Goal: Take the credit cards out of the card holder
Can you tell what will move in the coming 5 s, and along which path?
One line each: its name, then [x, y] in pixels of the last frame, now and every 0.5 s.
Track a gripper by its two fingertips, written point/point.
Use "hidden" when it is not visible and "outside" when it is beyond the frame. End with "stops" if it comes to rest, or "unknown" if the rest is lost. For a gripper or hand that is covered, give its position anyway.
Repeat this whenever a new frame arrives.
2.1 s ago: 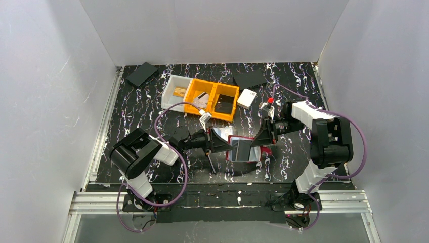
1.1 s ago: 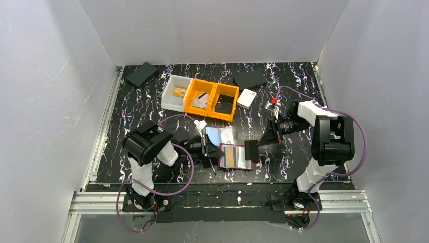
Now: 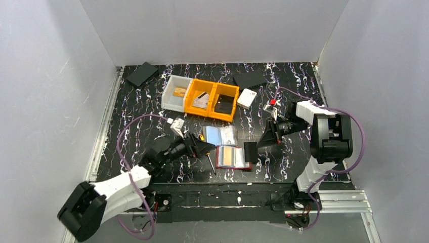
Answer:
black credit card: [251, 152] [249, 152] [249, 153] [243, 149] [234, 138] [235, 136] [239, 136] [240, 137] [239, 137] [244, 138] [247, 136]
left gripper: [216, 146]/[214, 148] [243, 154]/[241, 156] [247, 154]/[246, 156] [243, 150]/[241, 152] [232, 141]/[230, 143] [234, 139]/[232, 141] [240, 140]/[237, 142] [241, 140]/[239, 141] [241, 140]/[238, 141] [221, 133]/[216, 136] [237, 150]/[234, 154]
right gripper: [256, 145]/[257, 147] [255, 146]/[257, 148] [255, 146]/[257, 148] [254, 140]/[257, 144] [255, 129]/[257, 133] [250, 130]/[252, 134] [244, 136]/[246, 138] [242, 137]/[244, 139] [241, 136]/[243, 139] [244, 133]/[245, 136] [246, 133]/[248, 136]

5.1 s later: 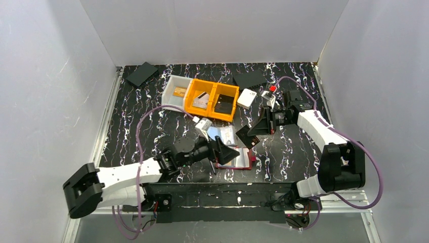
black credit card: [247, 136] [249, 137] [245, 138] [235, 140] [231, 147] [233, 152] [237, 153] [239, 151] [243, 146] [250, 139] [254, 136]
left gripper: [239, 152]/[237, 156] [249, 145]/[246, 148] [247, 142]/[245, 144] [234, 142]/[232, 144] [229, 147]/[226, 148] [232, 152]/[229, 153] [235, 152]/[232, 154] [236, 151]/[233, 152] [235, 148]/[233, 152] [233, 140]/[230, 144] [235, 138]/[232, 142]
right gripper: [247, 133]/[248, 136] [248, 134]/[249, 136] [248, 133]/[250, 137] [247, 132]/[249, 140] [241, 137]/[244, 145] [239, 144]/[241, 149] [240, 140]/[242, 142] [241, 141]/[243, 143] [245, 137]/[247, 139] [253, 131]/[255, 133] [258, 127]/[259, 130]

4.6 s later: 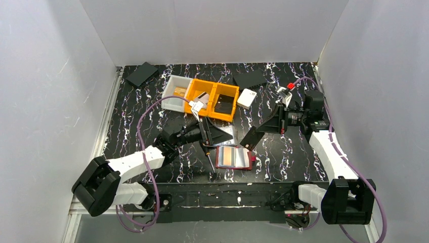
black credit card: [252, 138] [255, 136] [254, 136] [254, 135] [234, 118] [224, 108] stops
left gripper: [233, 136]/[229, 140] [236, 139]/[233, 142] [244, 136]/[241, 140] [252, 138]/[250, 141] [232, 118]/[230, 121] [221, 106]/[218, 109] [220, 101]/[217, 104] [221, 101]/[218, 103] [222, 103]/[219, 105] stops
right gripper: [256, 129]/[257, 132] [259, 127]/[260, 130] [258, 127]/[259, 130] [258, 127]/[260, 130] [264, 120]/[264, 125] [266, 124]/[268, 128] [267, 129]/[271, 133] stops

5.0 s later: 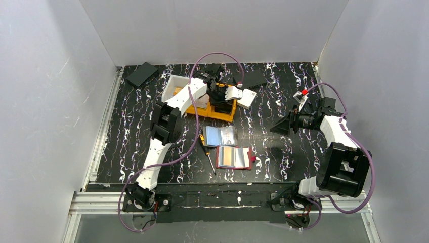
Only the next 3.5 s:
left gripper: [224, 103]/[218, 105] [228, 100]/[218, 105] [223, 126]/[217, 131] [218, 152]/[215, 156] [223, 153]/[221, 156] [228, 154]/[225, 156] [230, 154]/[227, 157] [232, 156]/[229, 158]
right gripper: [269, 130]/[273, 133] [269, 130]/[273, 133] [263, 132]/[264, 140] [256, 136]/[254, 147] [247, 146]/[248, 153] [239, 156]/[241, 158] stops

